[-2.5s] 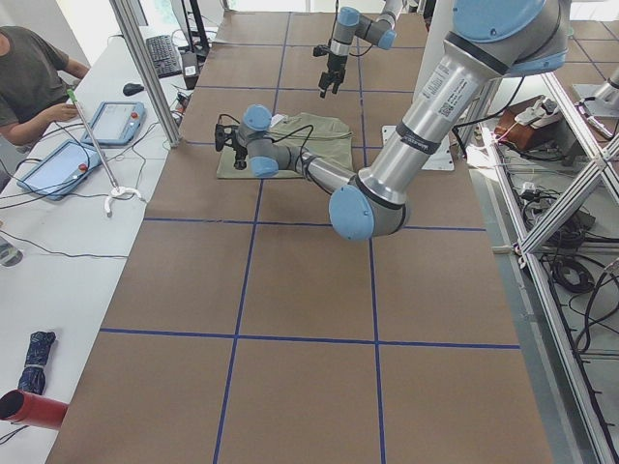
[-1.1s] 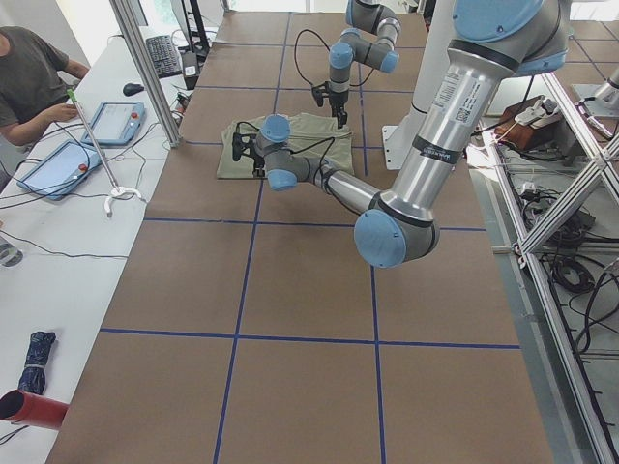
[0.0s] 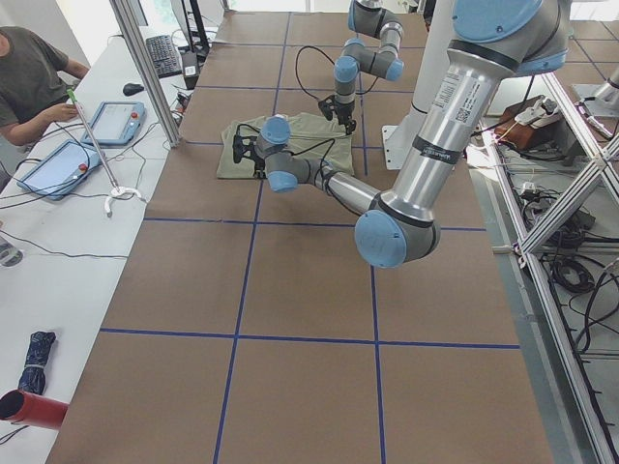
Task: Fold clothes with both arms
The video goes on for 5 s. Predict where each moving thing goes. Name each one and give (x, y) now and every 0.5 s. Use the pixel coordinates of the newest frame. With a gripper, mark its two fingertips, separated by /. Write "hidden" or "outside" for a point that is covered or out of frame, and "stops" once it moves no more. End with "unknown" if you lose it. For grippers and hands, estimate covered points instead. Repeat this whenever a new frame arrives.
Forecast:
robot's right gripper: (348, 135)/(341, 126) (350, 136)/(343, 127) (351, 136)/(346, 129) (350, 135)/(348, 132) (348, 130)/(348, 130) (346, 117)/(346, 117) (351, 114)/(351, 113) (351, 115)/(347, 110) (342, 119)/(343, 105) (332, 118)/(342, 109) (331, 119)/(341, 112)

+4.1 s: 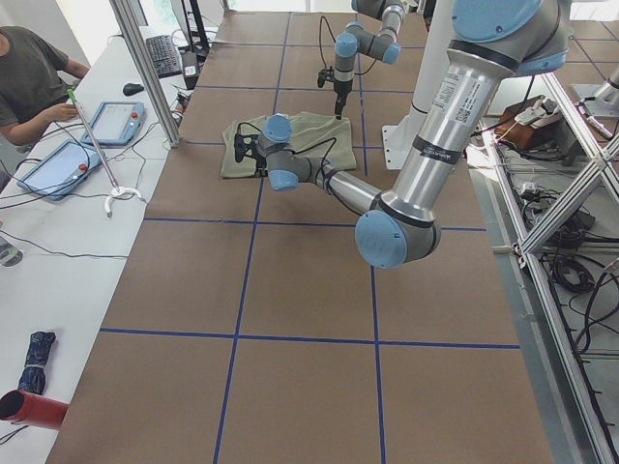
robot's left gripper: (257, 173)/(257, 158) (257, 173)/(257, 157) (257, 172)/(257, 156) (257, 172)/(257, 156) (257, 172)/(257, 157) (258, 172)/(257, 156) (282, 166)/(277, 151) (331, 161)/(325, 148) (355, 168)/(348, 156) (357, 168)/(351, 158) (354, 165)/(353, 162)
robot's right gripper: (339, 120)/(343, 107) (330, 118)/(341, 109) (332, 121)/(342, 114) (335, 123)/(344, 117) (338, 123)/(342, 120) (340, 121)/(340, 121) (341, 117)/(341, 116) stops

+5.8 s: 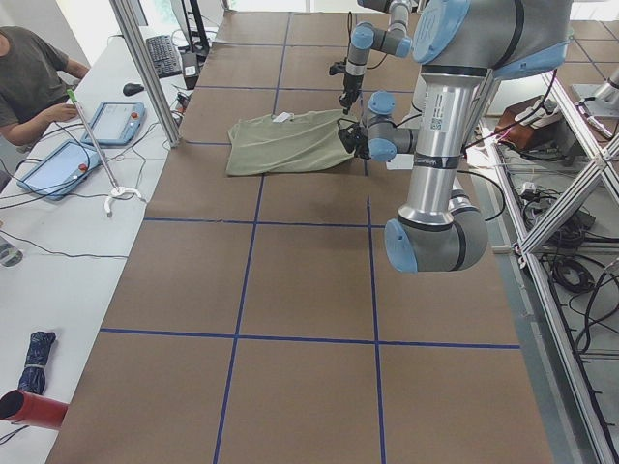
olive green shirt: (290, 142) (298, 142) (291, 142) (283, 142) (275, 142) stops
robot's left gripper: (356, 156)/(356, 156) (361, 155)/(361, 154) (350, 139)/(350, 138) (298, 132)/(297, 131) (261, 145)/(261, 144) (242, 154)/(241, 153) (218, 166)/(217, 155) (223, 176)/(223, 164) (237, 183)/(239, 170) (237, 189)/(239, 176) (237, 188)/(239, 175)
robot's right gripper: (346, 115)/(347, 114) (360, 116)/(360, 115) (348, 105)/(348, 105) (308, 98)/(309, 98) (274, 104)/(275, 104) (258, 112)/(260, 111) (237, 96)/(245, 90) (234, 78)/(244, 72) (257, 100)/(263, 95) (268, 123)/(268, 123) (270, 134)/(270, 134)

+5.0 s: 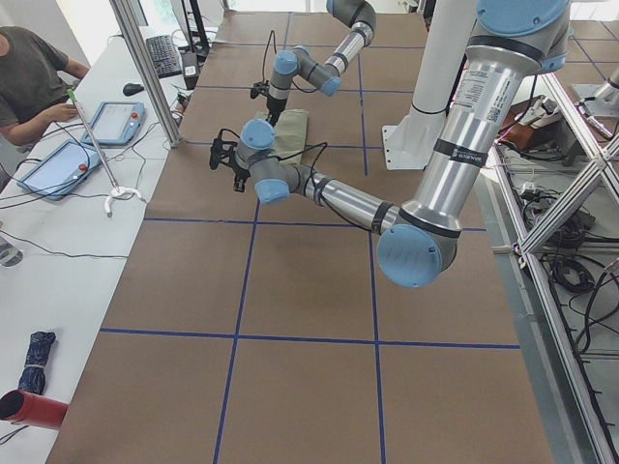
robot's left gripper: (237, 188)/(239, 175) (237, 188)/(239, 175) (237, 187)/(239, 174) (237, 193)/(240, 180) (222, 226)/(229, 213) (212, 279)/(225, 260) (225, 312)/(240, 280) (237, 310)/(250, 277) (252, 304)/(264, 272) (253, 306)/(265, 274) (257, 315)/(268, 281)
robot's right gripper: (270, 134)/(270, 134) (259, 136)/(259, 136) (228, 118)/(228, 118) (225, 92)/(225, 92) (248, 50)/(249, 49) (272, 22)/(272, 15) (285, 8)/outside (289, 9)/(289, 1) (292, 12)/(292, 3) stops

